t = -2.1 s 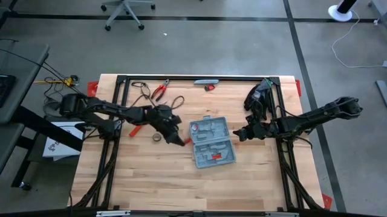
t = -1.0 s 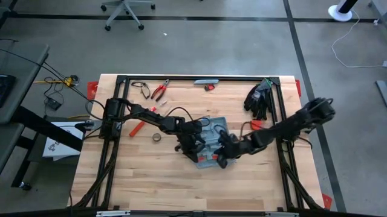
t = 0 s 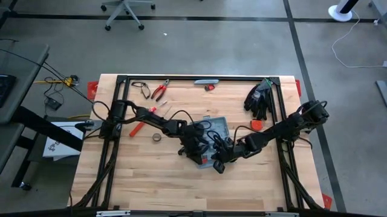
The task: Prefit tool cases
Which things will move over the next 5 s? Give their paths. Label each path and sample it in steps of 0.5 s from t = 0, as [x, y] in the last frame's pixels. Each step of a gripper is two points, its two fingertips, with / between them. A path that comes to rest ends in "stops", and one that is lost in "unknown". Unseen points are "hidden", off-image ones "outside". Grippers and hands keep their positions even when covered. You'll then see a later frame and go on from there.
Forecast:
robot's left gripper: [201, 164]/[201, 164] [205, 160]/[205, 160] [204, 162]/[204, 162] [205, 161]/[205, 161] [204, 162]/[205, 162] [203, 161]/[207, 162] [202, 162]/[207, 162] [202, 161]/[207, 161] [201, 160]/[206, 160] [206, 158]/[210, 159] [206, 157]/[210, 158]

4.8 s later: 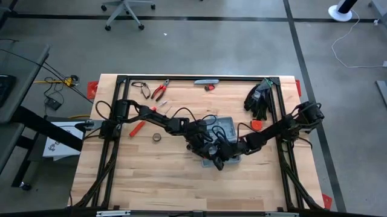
robot's left gripper: [206, 158]/[210, 158] [206, 158]/[210, 158] [204, 161]/[207, 161] [201, 159]/[204, 160] [202, 161]/[203, 162] [202, 158]/[202, 158] [201, 164]/[201, 164] [204, 164]/[204, 164] [203, 160]/[203, 160] [204, 156]/[204, 156] [207, 157]/[207, 157]

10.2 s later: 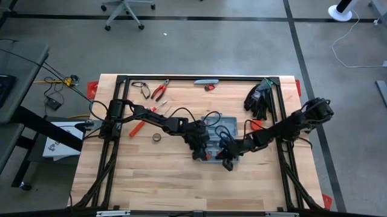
robot's left gripper: [206, 155]/[207, 159] [204, 155]/[204, 159] [198, 153]/[199, 158] [198, 152]/[199, 157] [198, 150]/[199, 156] [198, 150]/[200, 156] [200, 150]/[201, 155] [209, 139]/[210, 144] [213, 113]/[212, 120] [220, 113]/[220, 119] [219, 110]/[220, 117]
robot's right gripper: [216, 158]/[216, 158] [210, 151]/[209, 149] [212, 157]/[210, 153] [209, 158]/[207, 154] [209, 158]/[207, 155] [208, 159]/[206, 155] [207, 158]/[206, 154] [199, 143]/[199, 138] [204, 110]/[204, 106] stops

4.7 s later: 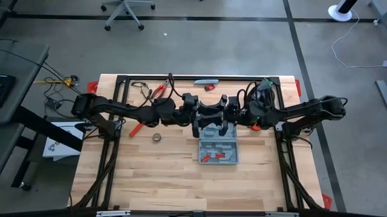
robot's left gripper: [219, 112]/[220, 118] [219, 109]/[220, 115] [219, 106]/[219, 113] [218, 105]/[218, 112] [220, 108]/[220, 115] [220, 108]/[220, 114] [220, 109]/[219, 115] [206, 115]/[205, 122] [198, 116]/[199, 123] [199, 123]/[201, 129] [198, 123]/[200, 130]
robot's right gripper: [201, 111]/[201, 107] [202, 109]/[202, 106] [203, 104]/[203, 102] [203, 104]/[203, 102] [200, 111]/[200, 102] [199, 113]/[200, 102] [200, 114]/[200, 104] [203, 138]/[204, 128] [209, 155]/[207, 142] [211, 163]/[208, 150] [207, 163]/[205, 150]

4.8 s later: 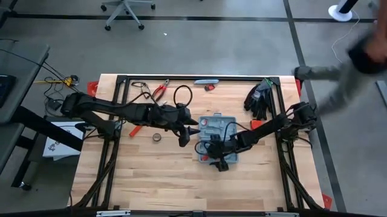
blue plastic tool case: [218, 139] [218, 140] [218, 140] [218, 141] [220, 141] [223, 141] [226, 140] stops
small red hex key holder: [206, 157] [206, 158] [206, 158] [205, 159] [206, 158] [208, 156] [209, 153] [212, 149] stops
robot's left gripper: [198, 123]/[200, 130] [198, 123]/[200, 130] [197, 124]/[199, 130] [197, 124]/[199, 130] [197, 124]/[199, 130] [197, 124]/[199, 130] [197, 123]/[199, 130] [197, 122]/[199, 129] [203, 130]/[205, 136] [205, 144]/[207, 149] [201, 146]/[203, 151]
robot's right gripper: [210, 163]/[207, 151] [205, 158]/[203, 146] [208, 158]/[205, 150] [209, 161]/[206, 153] [208, 159]/[206, 154] [209, 158]/[209, 155] [213, 154]/[213, 151] [212, 151]/[212, 148] [218, 150]/[219, 147] stops

